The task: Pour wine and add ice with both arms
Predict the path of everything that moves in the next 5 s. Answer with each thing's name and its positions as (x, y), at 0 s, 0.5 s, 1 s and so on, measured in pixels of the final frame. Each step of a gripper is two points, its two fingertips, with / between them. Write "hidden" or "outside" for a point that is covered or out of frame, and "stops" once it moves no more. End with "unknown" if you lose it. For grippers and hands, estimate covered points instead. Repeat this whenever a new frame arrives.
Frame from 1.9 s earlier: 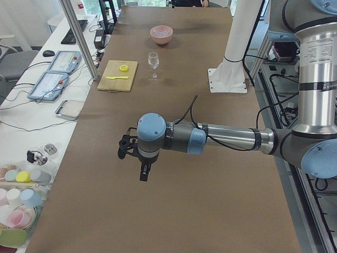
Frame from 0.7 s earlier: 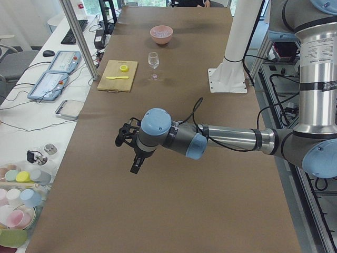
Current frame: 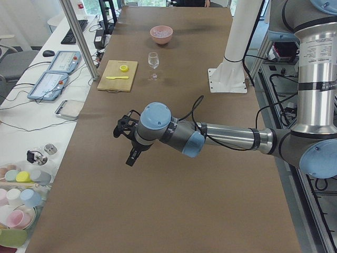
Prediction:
robot's left gripper: (130, 162)/(140, 145) (124, 153)/(135, 137) (121, 146)/(132, 130) (123, 132)/(134, 117) (128, 119)/(136, 105) (133, 116)/(138, 103) (140, 114)/(143, 103) (144, 118)/(145, 106) (142, 122)/(141, 110) stops

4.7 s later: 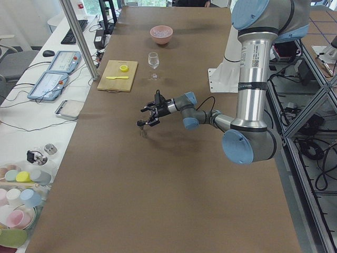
small steel jigger: (142, 129) (142, 129) (142, 129) (142, 129) (142, 129) (142, 129) (141, 129) (141, 127) (140, 125) (144, 113) (149, 102)
robot's left gripper: (141, 122)/(141, 110) (142, 126)/(142, 114) (141, 127)/(142, 115) (140, 131)/(140, 119) (138, 135)/(138, 124) (138, 134)/(139, 122) (137, 132)/(137, 128) (137, 134)/(137, 131) (136, 128)/(136, 125) (136, 114)/(137, 112) (144, 100)/(146, 98)

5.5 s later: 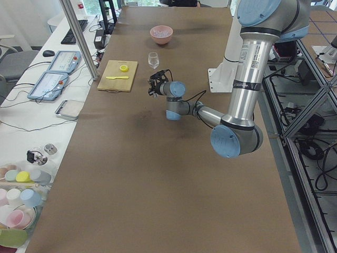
small steel jigger: (153, 90) (152, 78) (152, 66) (152, 60) stops
robot's left gripper: (150, 89)/(153, 88) (155, 78)/(158, 77) (155, 68)/(158, 68) (154, 63)/(157, 62) (154, 60)/(157, 60) (154, 60)/(157, 60) (152, 61)/(155, 60) (152, 62)/(155, 62) stops

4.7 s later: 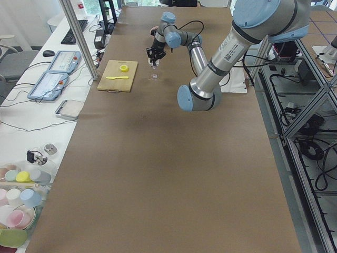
small steel jigger: (153, 59) (153, 58) (153, 58) (153, 57) (153, 57) (153, 56) (150, 60) (146, 64) (142, 68) (143, 79) (139, 90)
robot's left gripper: (151, 63)/(154, 64) (151, 62)/(154, 63) (152, 61)/(154, 62) (152, 60)/(155, 61) (151, 60)/(154, 62) (152, 59)/(155, 60) (149, 58)/(152, 60) (141, 65)/(145, 65) (140, 72)/(143, 71) (141, 82)/(144, 81) (136, 92)/(138, 90)

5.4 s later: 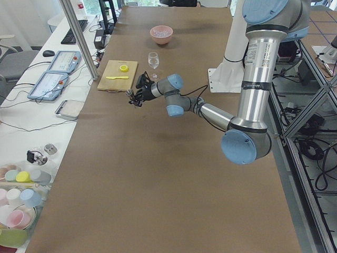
small steel jigger: (133, 99) (132, 106) (132, 111) (133, 113) (134, 115) (135, 115) (135, 115) (136, 117) stops
robot's left gripper: (130, 103)/(131, 100) (126, 111)/(126, 108) (131, 120)/(131, 117) (133, 124)/(133, 121) (131, 120)/(131, 118) (132, 122)/(132, 119) (131, 121)/(132, 118) (131, 120)/(132, 116) (132, 120)/(133, 114) (132, 122)/(136, 111) (131, 123)/(135, 112)

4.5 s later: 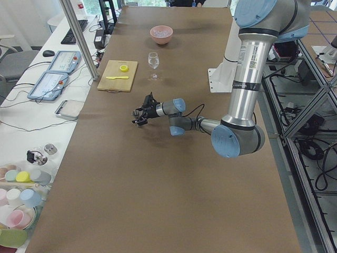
robot's left gripper: (132, 122)/(136, 111) (131, 123)/(135, 111) (130, 118)/(134, 107) (129, 115)/(134, 103) (129, 116)/(136, 104) (133, 138)/(144, 129) (135, 169)/(148, 159) (137, 178)/(148, 163) (153, 181)/(158, 162) (159, 173)/(161, 153) (158, 170)/(161, 151)
robot's right gripper: (173, 4)/outside (173, 4)/outside (173, 4)/outside (173, 4)/outside (173, 4)/outside (174, 4)/outside (173, 4)/outside (173, 4)/outside (172, 3)/outside (171, 2)/outside (166, 11)/(167, 6)

